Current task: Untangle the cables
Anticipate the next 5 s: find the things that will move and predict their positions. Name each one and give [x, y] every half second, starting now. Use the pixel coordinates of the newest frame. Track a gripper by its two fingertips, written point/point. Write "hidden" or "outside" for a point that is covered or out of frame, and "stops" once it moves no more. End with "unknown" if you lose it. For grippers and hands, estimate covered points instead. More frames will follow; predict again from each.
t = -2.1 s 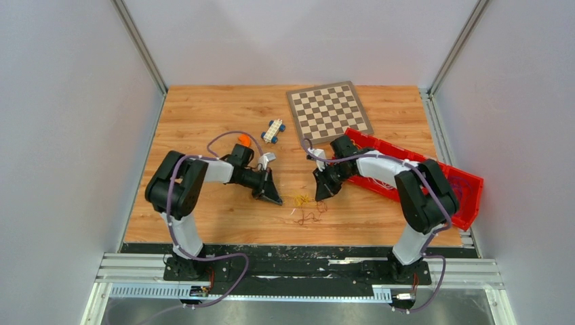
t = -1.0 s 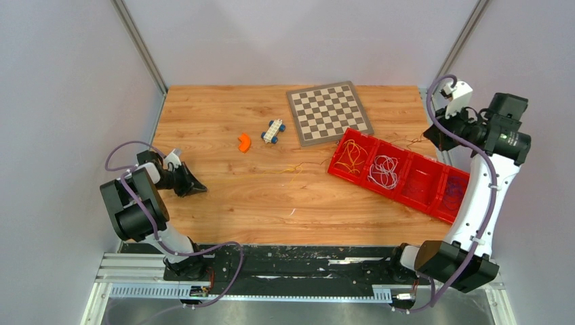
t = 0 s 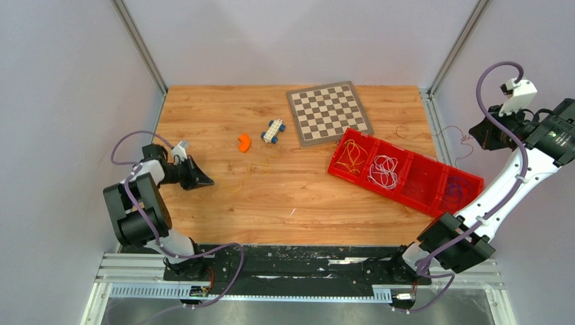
thin red cable: [444, 140] [434, 149] [439, 158] [431, 167] [420, 180] stops
thin yellow cable: [245, 180] [256, 170] [263, 168] stops
robot's left gripper: [214, 182]/[214, 182] [231, 173]/[231, 173] [232, 172]/[232, 172] [231, 171]/[231, 171] [231, 168]/[231, 168] [231, 169]/[231, 169] stops
robot's right gripper: [471, 131]/[472, 131] [464, 152]/[465, 152] [473, 152]/[474, 152] [443, 147]/[444, 147] [415, 176]/[416, 175] [411, 185]/[414, 185] [423, 160]/[436, 156] [411, 171]/[424, 168] [411, 181]/[418, 179] [426, 186]/[427, 186] [406, 184]/[413, 183]

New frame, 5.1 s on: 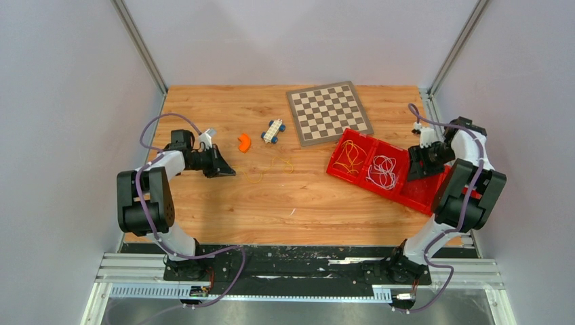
thin yellow cable: [267, 168] [294, 180] [290, 180] [290, 181] [295, 178] [315, 163] [336, 148] [344, 148] [351, 151] [354, 152] [352, 156]
robot's left gripper: [236, 173]/[236, 173] [271, 195]/[271, 195] [239, 171]/[247, 167] [231, 174]/[241, 170] [231, 179]/[241, 176] [231, 175]/[240, 173] stops
robot's right gripper: [408, 180]/[419, 178] [386, 153]/[404, 144] [312, 172]/[325, 157] [293, 180]/[309, 163] [298, 176]/[301, 174] [317, 142]/[318, 141] [359, 117]/[360, 117] [371, 89]/[372, 88] [369, 120]/[370, 119] [378, 102]/[379, 101] [356, 143]/[357, 143]

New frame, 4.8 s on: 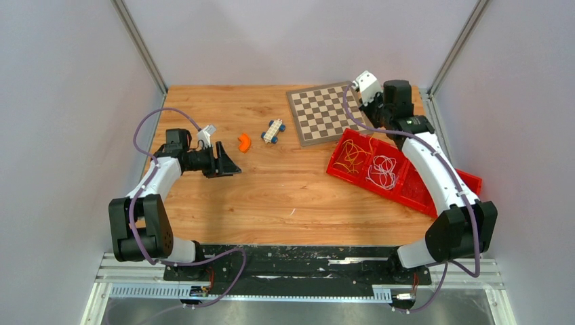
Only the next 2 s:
robot's left gripper: [233, 173]/[241, 170] [232, 173]/[240, 170] [232, 174]/[241, 171] [228, 172]/[240, 168] [200, 137]/[220, 140]
robot's right gripper: [370, 112]/[371, 111] [352, 162]/[352, 161] [347, 165]/[353, 161] [345, 147]/[366, 133] [378, 141]/[406, 135]

